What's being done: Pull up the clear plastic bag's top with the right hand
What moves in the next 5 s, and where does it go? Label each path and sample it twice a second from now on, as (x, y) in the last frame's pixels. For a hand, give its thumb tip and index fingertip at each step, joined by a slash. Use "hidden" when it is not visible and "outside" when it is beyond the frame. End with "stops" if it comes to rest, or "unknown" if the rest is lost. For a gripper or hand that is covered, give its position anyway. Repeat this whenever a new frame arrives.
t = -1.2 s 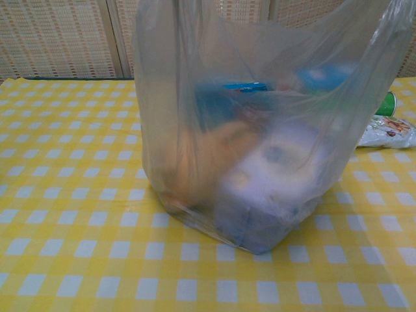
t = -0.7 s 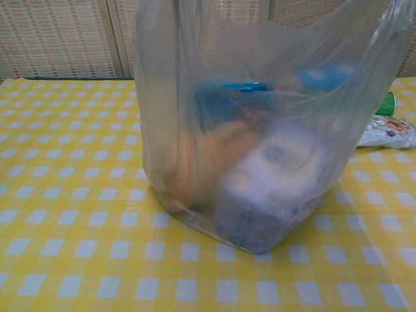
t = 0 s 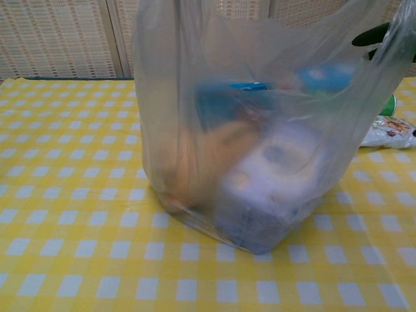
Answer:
clear plastic bag: (259, 116) (253, 121) (244, 127) (238, 130) (236, 131) (233, 129) (227, 127) (224, 124) (220, 124) (217, 125) (223, 128)
orange plush toy: (203, 162) (203, 162) (203, 162) (203, 162) (203, 162) (202, 163) (199, 163) (196, 164) (193, 164) (189, 165) (188, 164)
lavender tissue pack: (272, 186) (272, 186) (272, 186) (272, 186) (272, 186) (272, 186) (271, 186) (269, 186) (267, 186) (262, 187) (259, 188)
right robot hand: (413, 133)/(352, 42) (371, 125)/(296, 23) (332, 117)/(254, 8) (293, 120)/(212, 7) (262, 124)/(180, 9) (233, 117)/(155, 1) (214, 92)/(156, 1) (198, 39)/(152, 7) (173, 25)/(133, 6) (149, 0)/(118, 0) (164, 0)/(135, 0)

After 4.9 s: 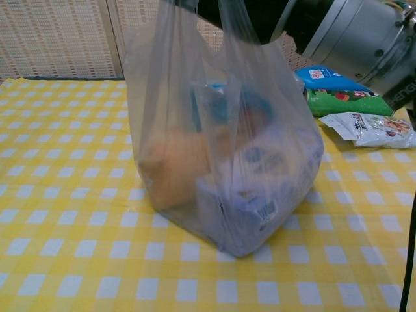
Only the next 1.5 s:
clear plastic bag: (221, 127) (229, 129) (233, 128) (237, 127)
right robot hand: (161, 0)/(133, 0) (176, 0)/(147, 0) (184, 0)/(158, 0) (192, 0)/(168, 0)

